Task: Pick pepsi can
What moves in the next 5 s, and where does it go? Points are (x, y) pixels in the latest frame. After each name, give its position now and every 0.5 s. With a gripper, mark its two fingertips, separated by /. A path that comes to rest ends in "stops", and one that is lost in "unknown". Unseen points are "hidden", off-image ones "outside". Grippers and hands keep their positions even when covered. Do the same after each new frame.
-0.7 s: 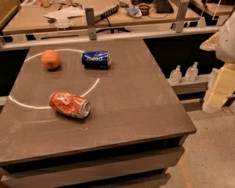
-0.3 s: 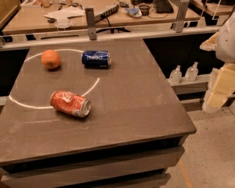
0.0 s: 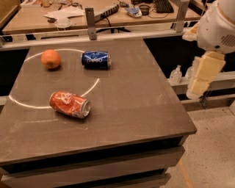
blue pepsi can: (96, 59) (96, 59) (96, 59) (96, 59) (96, 59) (96, 59) (96, 59) (96, 59) (96, 59) (96, 58) (97, 51)
robot gripper: (192, 96)/(184, 37) (170, 85)/(167, 32) (157, 80)/(158, 32) (148, 78)/(153, 34) (140, 75)/(148, 36) (129, 76)/(137, 41) (117, 75)/(126, 43) (107, 73)/(116, 43) (102, 69)/(109, 46) (99, 64)/(103, 49) (101, 57)/(104, 42)

